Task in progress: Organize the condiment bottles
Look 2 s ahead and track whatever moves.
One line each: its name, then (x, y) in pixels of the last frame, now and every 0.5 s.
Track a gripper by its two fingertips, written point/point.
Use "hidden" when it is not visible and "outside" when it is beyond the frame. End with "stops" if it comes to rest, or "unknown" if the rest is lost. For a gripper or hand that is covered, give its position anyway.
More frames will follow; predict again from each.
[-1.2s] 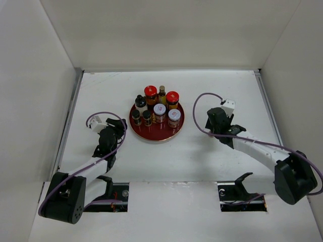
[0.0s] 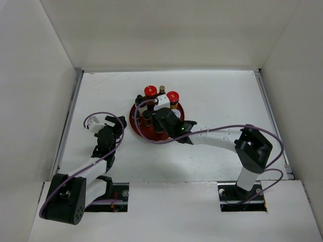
robot's left gripper: (115, 127)/(123, 116) (113, 128)/(122, 116) (112, 127)/(121, 115) (108, 130)/(118, 116) (105, 127)/(117, 113)
robot's right gripper: (154, 121)/(161, 118) (150, 125)/(161, 120) (167, 107)/(184, 105) (196, 112)/(213, 117) (199, 112)/(214, 118)

